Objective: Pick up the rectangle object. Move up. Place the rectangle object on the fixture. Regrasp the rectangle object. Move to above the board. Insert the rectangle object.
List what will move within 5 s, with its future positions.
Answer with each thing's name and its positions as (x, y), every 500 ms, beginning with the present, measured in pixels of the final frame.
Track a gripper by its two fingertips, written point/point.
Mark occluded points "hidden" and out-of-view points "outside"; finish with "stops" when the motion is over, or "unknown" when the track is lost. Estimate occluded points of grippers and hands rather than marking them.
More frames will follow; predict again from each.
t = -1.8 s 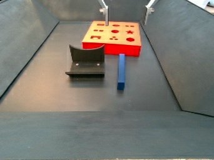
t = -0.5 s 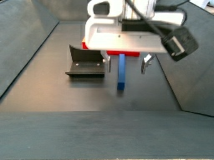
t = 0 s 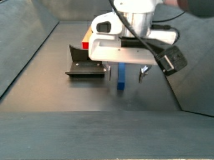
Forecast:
blue rectangular bar: (121, 71) (121, 71) (128, 71) (128, 71) (129, 68) (129, 60) (130, 48) (133, 31) (130, 18) (112, 17) (99, 14)
gripper: (111, 79)/(138, 81) (112, 84)/(138, 86) (121, 82)/(132, 83) (121, 82)/(132, 83) (121, 81)/(132, 82) (122, 71)/(134, 72) (122, 60)/(135, 61) (124, 44)/(138, 45) (120, 29)/(135, 31) (103, 29)/(115, 30) (90, 23)/(103, 25)

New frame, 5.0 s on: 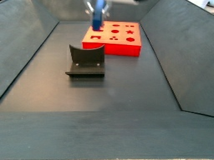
blue rectangular bar: (99, 14) (92, 14) (85, 14) (86, 29) hidden hidden hidden hidden (88, 50) stops
gripper: (90, 23)/(103, 25) (82, 21)/(96, 22) (78, 21)/(92, 20) (81, 36)/(93, 35) (82, 53)/(93, 53) (81, 64)/(92, 64) (72, 57)/(97, 56) (69, 42)/(96, 40) (65, 17)/(94, 15) outside outside

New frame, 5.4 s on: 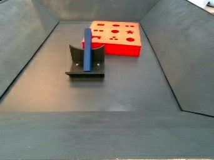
blue rectangular bar: (88, 50) (88, 50) (88, 50) (88, 50) (88, 50) (88, 50) (88, 50) (89, 40) (93, 26) (96, 11) (98, 2)
gripper: outside outside outside outside (72, 9)/(99, 6) (74, 28)/(99, 27) (76, 44)/(99, 43) (84, 36)/(95, 36) (87, 18)/(99, 18) outside outside

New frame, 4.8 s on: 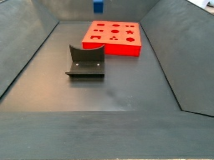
blue rectangular bar: (98, 2) hidden hidden hidden hidden hidden hidden hidden (117, 2) (114, 2) (112, 2)

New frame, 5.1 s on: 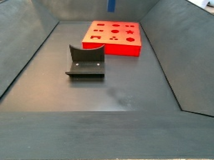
blue rectangular bar: (112, 2) (106, 2) (104, 2) (100, 2) (95, 1) (92, 1) (89, 1) (90, 2) (93, 3) (97, 3) (100, 5)

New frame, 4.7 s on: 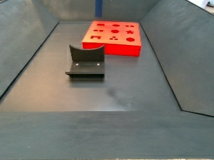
blue rectangular bar: (99, 4) (100, 5) (102, 7) (103, 8) (101, 9) (100, 10) (100, 10) (101, 10) (101, 11) (100, 16) (100, 19)
gripper: outside outside outside outside outside/(104, 1) outside/(102, 1) outside/(102, 1) outside/(103, 1) outside/(103, 2) (102, 9)/(101, 12) (104, 13)/(103, 15)

